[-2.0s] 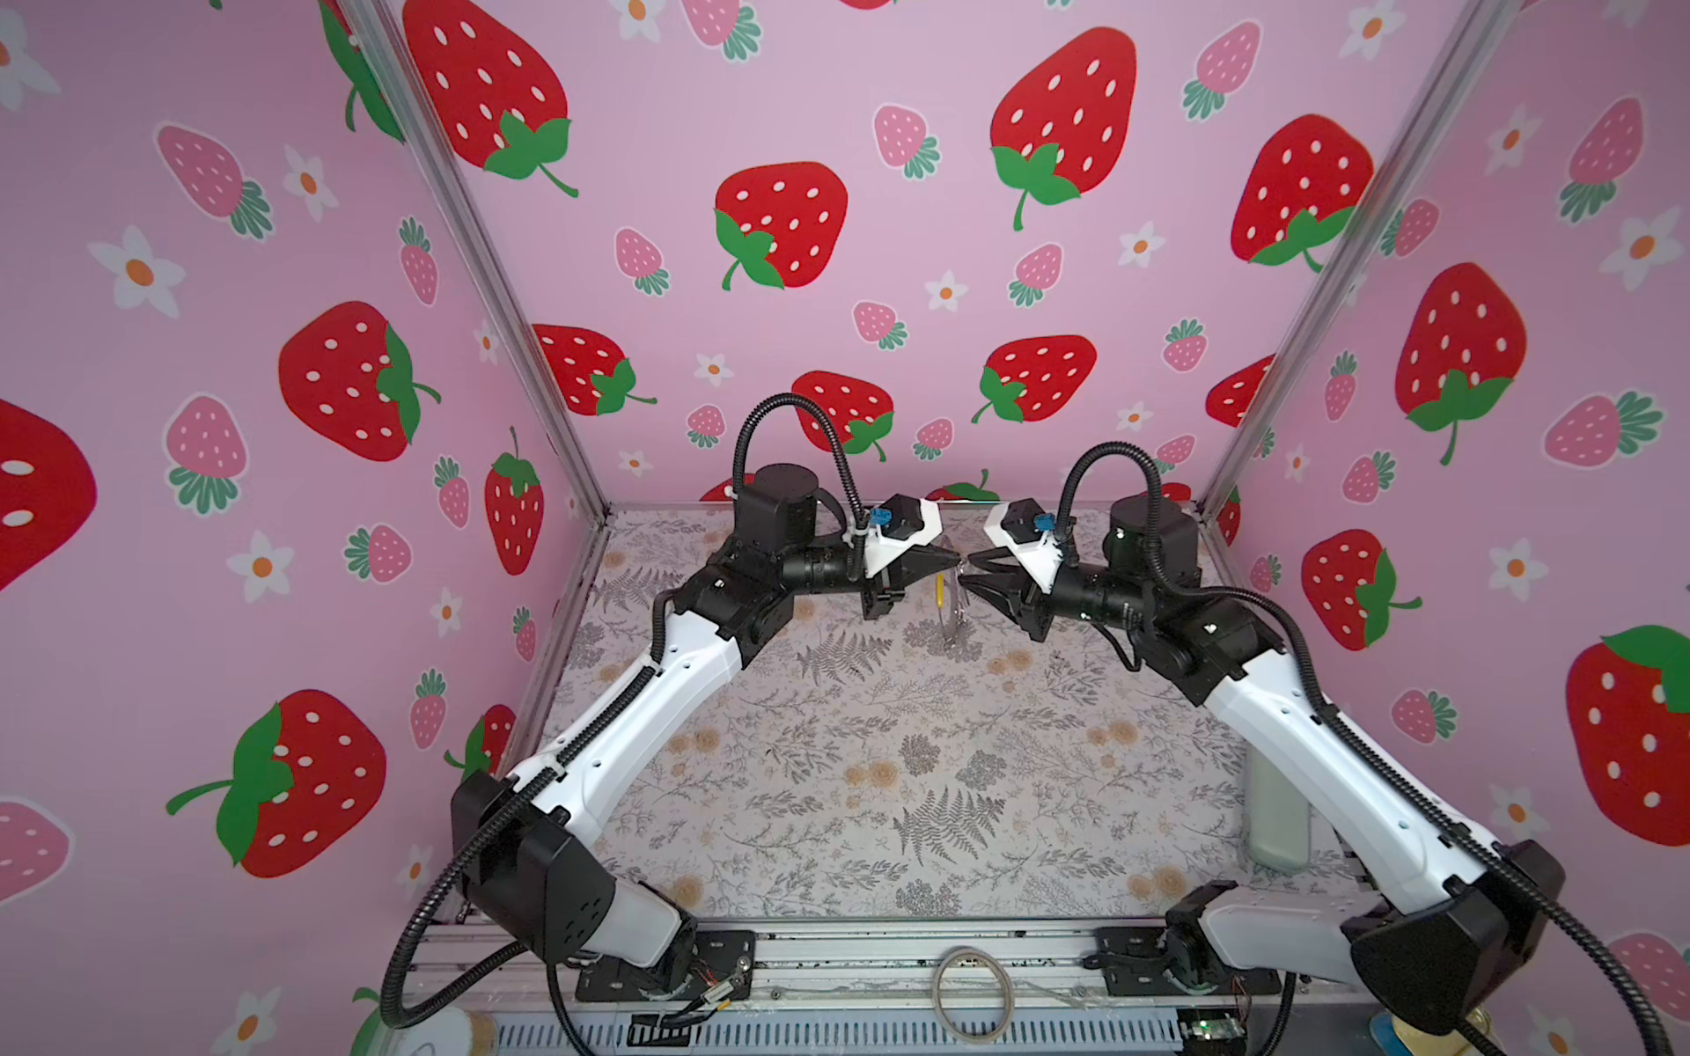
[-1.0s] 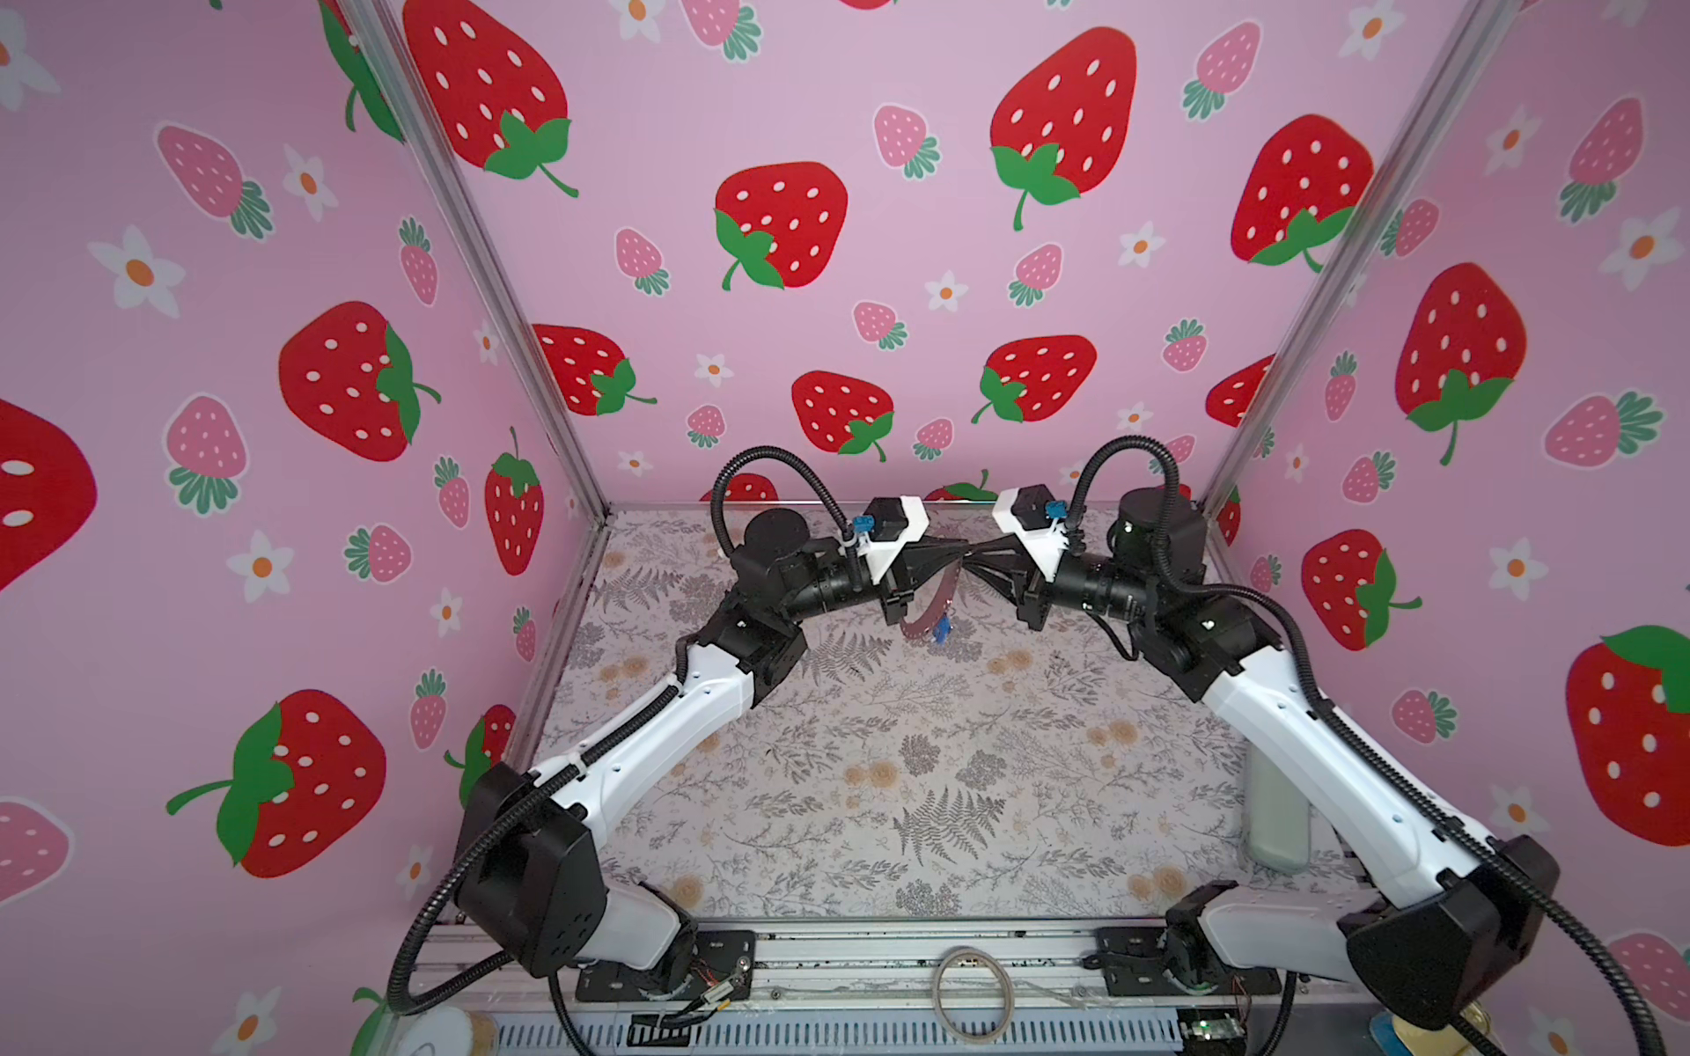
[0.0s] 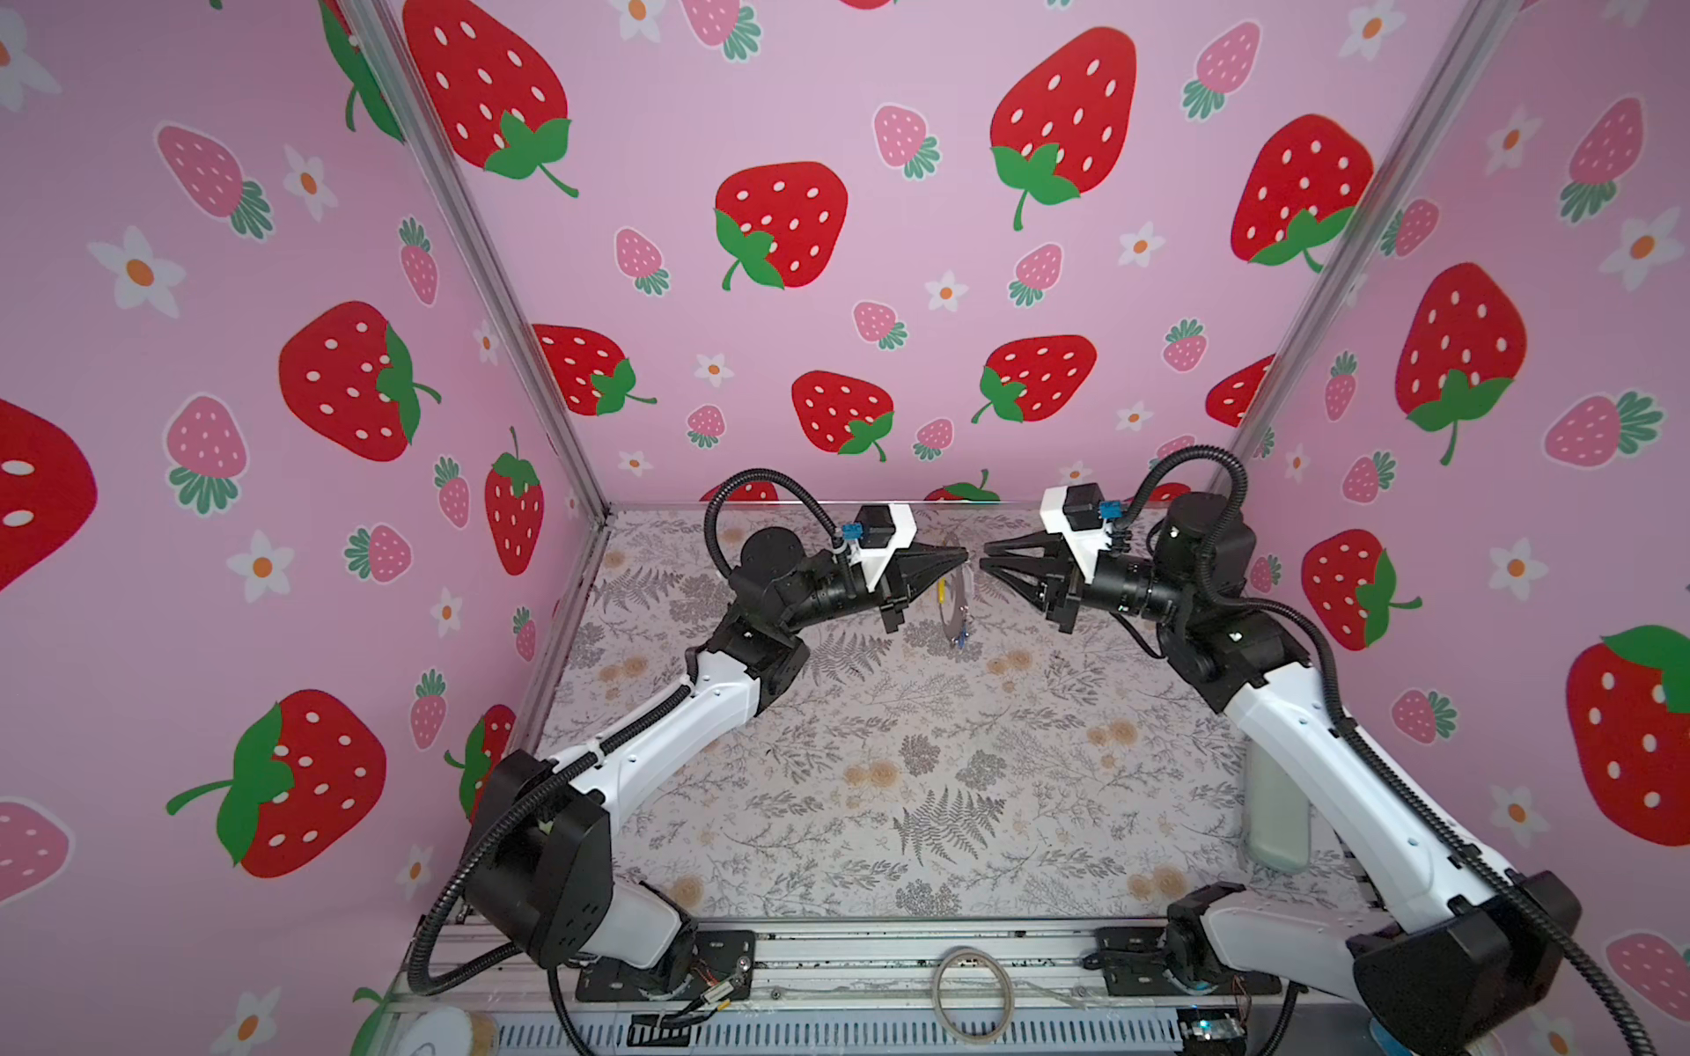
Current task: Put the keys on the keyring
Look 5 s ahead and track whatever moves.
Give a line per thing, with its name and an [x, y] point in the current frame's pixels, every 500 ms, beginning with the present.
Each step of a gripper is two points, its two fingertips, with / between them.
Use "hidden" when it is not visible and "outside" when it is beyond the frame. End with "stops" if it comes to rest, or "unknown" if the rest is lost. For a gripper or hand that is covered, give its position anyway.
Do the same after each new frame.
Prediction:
blue-headed key: [961, 649] [959, 643] [950, 637] [944, 632] [936, 646] [937, 658] [941, 653] [929, 642] [922, 634] [937, 629] [952, 624]
pale-headed key: [964, 642] [962, 639] [951, 637] [946, 630] [939, 643] [937, 651] [941, 648] [931, 639] [927, 631] [941, 626] [955, 621]
robot's left gripper: [966, 554]/[966, 554] [968, 553]/[968, 553] [967, 546]/[971, 562] [951, 541]/[954, 559] [948, 569]/[950, 587] [947, 575]/[948, 584] [951, 575]/[951, 575] [958, 558]/[958, 558] [966, 543]/[966, 543] stops
robot's right gripper: [982, 560]/[986, 548] [973, 563]/[975, 554] [971, 563]/[971, 563] [965, 568]/[965, 568] [953, 580]/[953, 580] [949, 580]/[949, 580] [954, 588]/[960, 572] [954, 576]/[957, 568] [949, 575]/[950, 574] [947, 579]/[951, 568] [957, 577]/[968, 550]

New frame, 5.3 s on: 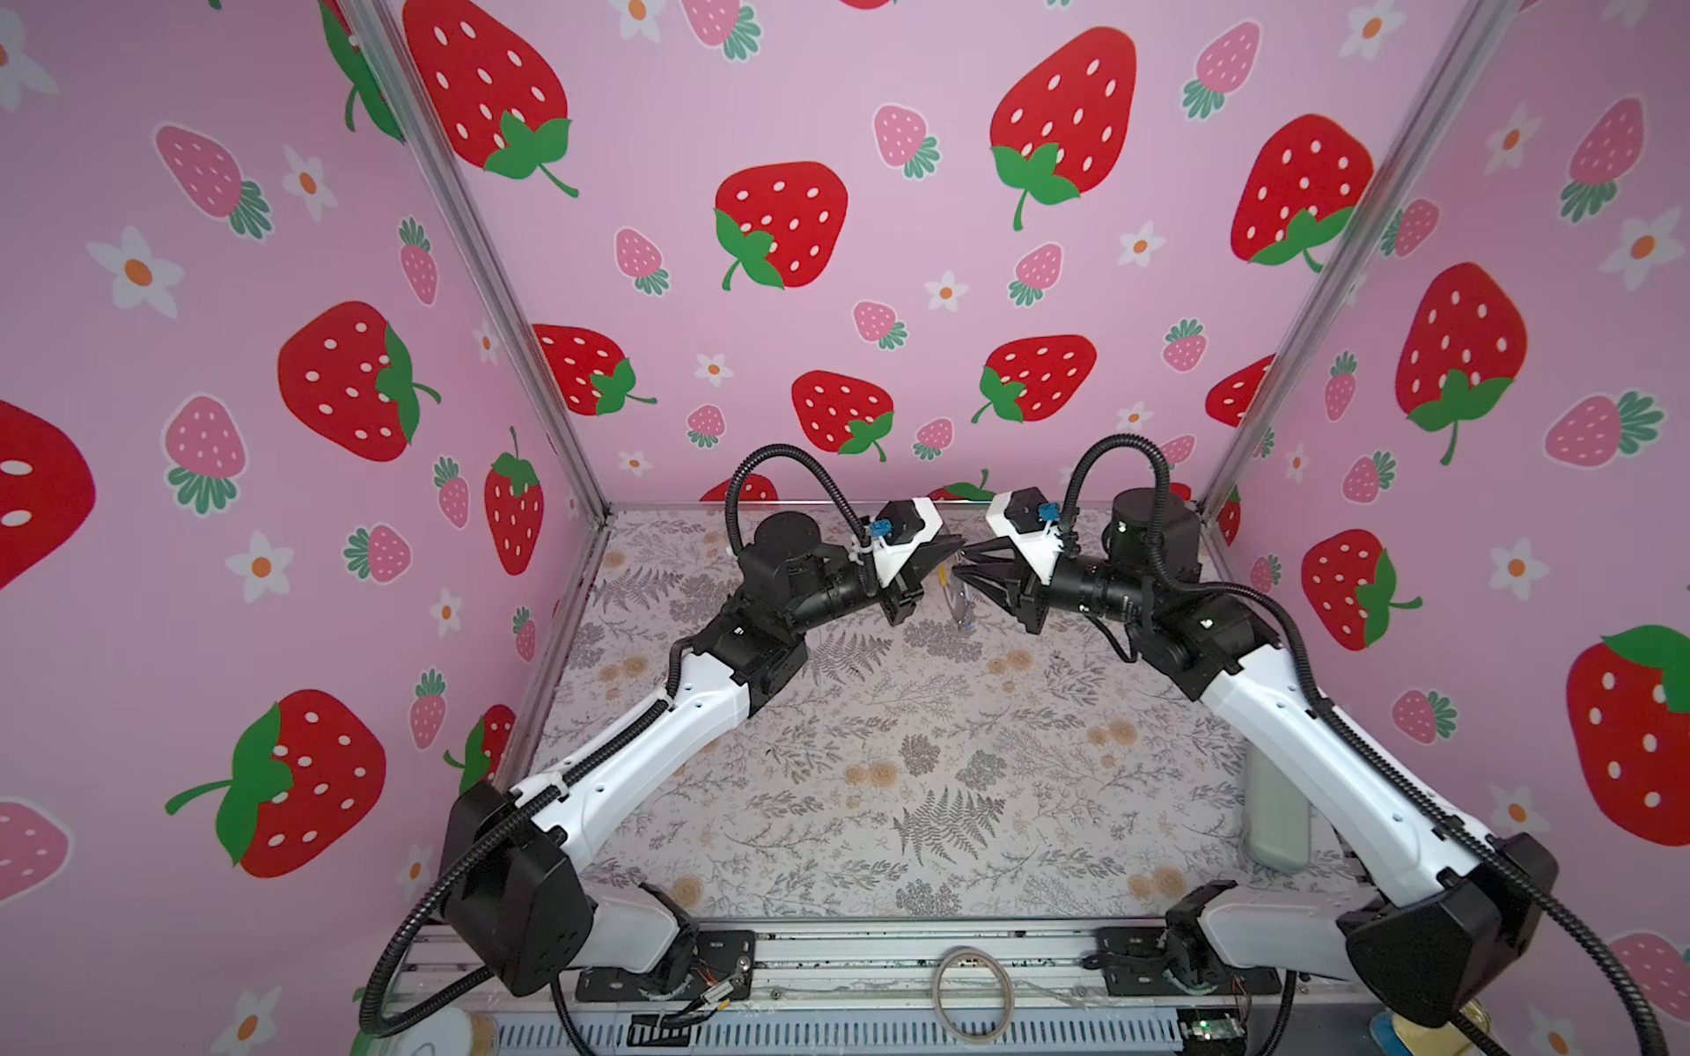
large metal keyring with yellow sleeve: [948, 583] [947, 575] [948, 565] [952, 550] [959, 548] stops
blue-headed key: [961, 620] [953, 616] [953, 605] [953, 590] [968, 589] [986, 593] [1004, 597] [997, 603] [988, 610] stops
pale-headed key: [964, 618] [956, 613] [956, 605] [958, 590] [971, 588] [986, 589] [1001, 591] [997, 598] [990, 605] stops
robot's left gripper: [962, 541]/[962, 541] [967, 523]/[967, 523] [969, 523]/[969, 523] [971, 508]/[971, 508] [970, 494]/[970, 494] [967, 496]/[967, 496] [977, 507]/[977, 507] stops
robot's right gripper: [956, 567]/[963, 552] [960, 551]/[964, 543] [964, 544]/[968, 537] [965, 530]/[967, 527] [952, 538]/[967, 520] [1002, 520]/[1019, 501] [979, 528]/[988, 516] [1002, 521]/[1012, 508] [987, 531]/[995, 520] stops

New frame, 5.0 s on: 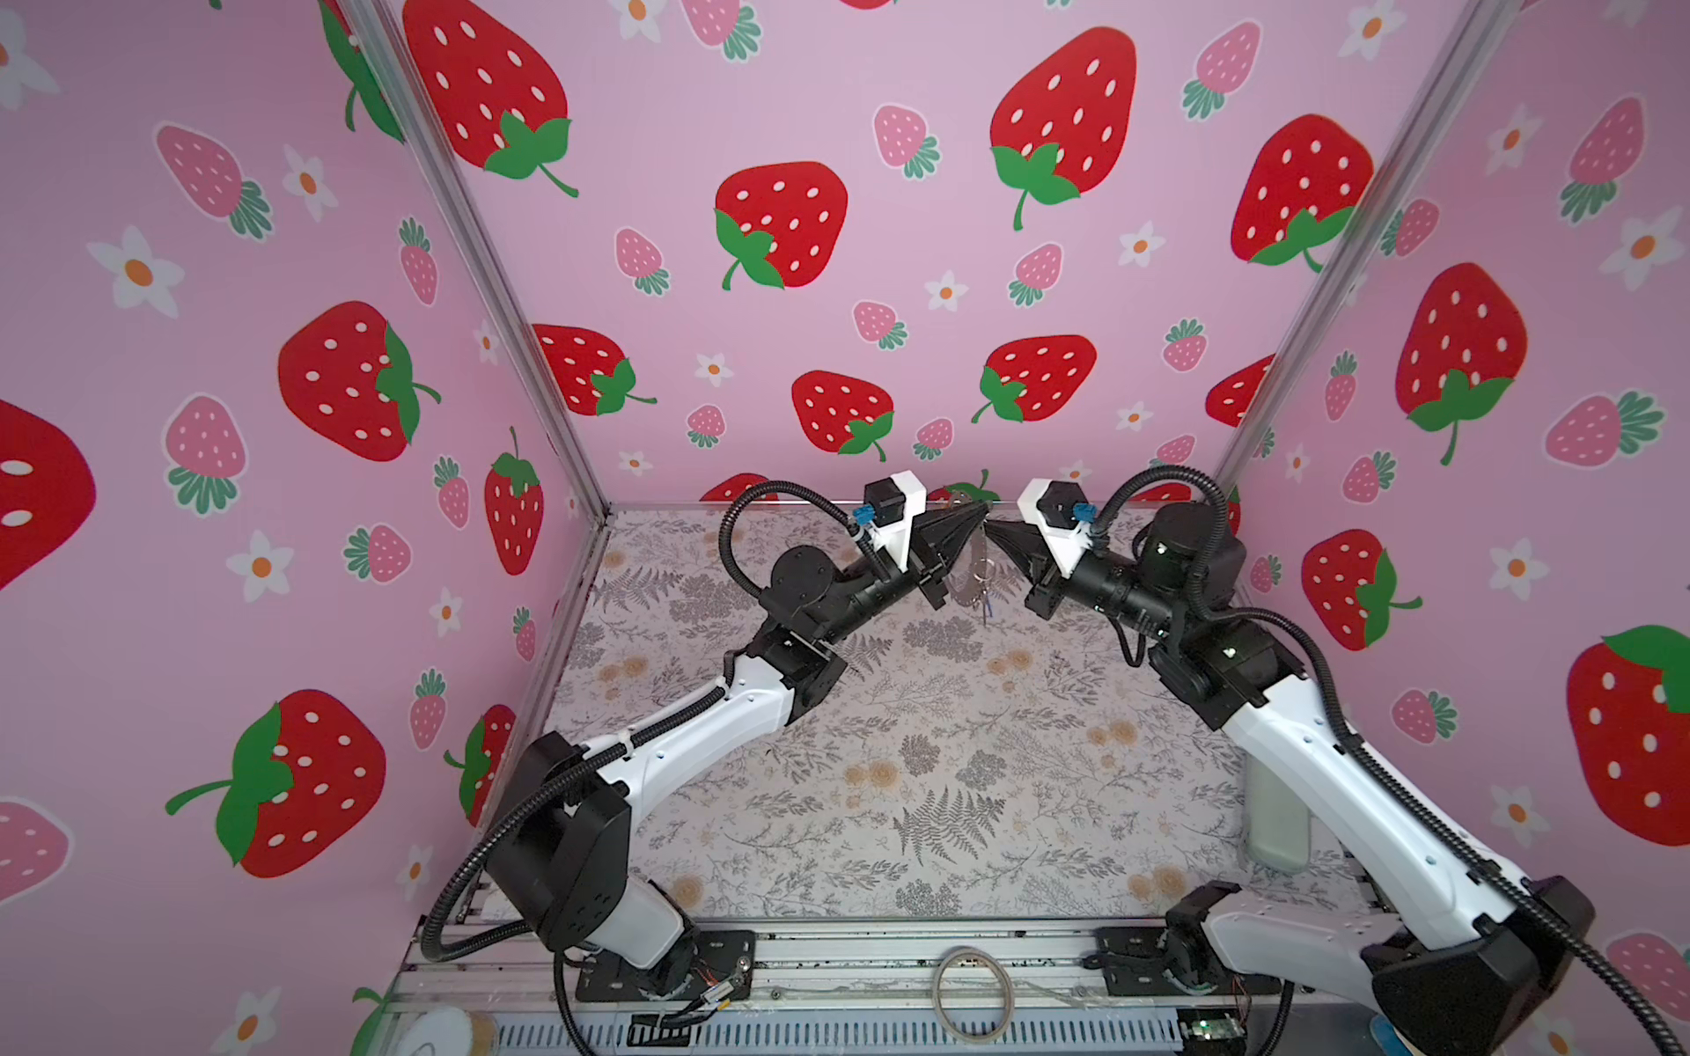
large metal keyring with yellow sleeve: [969, 557] [967, 553] [967, 548] [965, 546] [957, 554] [946, 571] [898, 633] [805, 668] [855, 701] [869, 715] [874, 721]
blue-headed key: [982, 607] [967, 603] [962, 593] [960, 593] [959, 599] [949, 612] [885, 667] [779, 698] [833, 740] [842, 745] [845, 747]
pale-headed key: [988, 607] [971, 598] [968, 590] [965, 589] [961, 595] [952, 610] [892, 667] [803, 699] [895, 734] [918, 753] [929, 766]
robot's left gripper: [986, 506]/[986, 506] [988, 499]/[988, 499] [993, 504]/[993, 504] [992, 506]/[992, 506] [981, 498]/[981, 498] [928, 517]/[937, 526] [809, 536]/[836, 549] [743, 555]/[777, 565] [757, 580]/[789, 589] [777, 597]/[807, 606] [727, 621]/[765, 626]
robot's right gripper: [984, 526]/[984, 526] [984, 521]/[984, 521] [980, 538]/[995, 520] [976, 547]/[986, 534] [979, 546]/[980, 544] [962, 555]/[963, 553] [908, 615]/[909, 614] [839, 645]/[840, 644] [908, 735]/[908, 734] [944, 783]/[950, 768] [1012, 686]/[1059, 651]

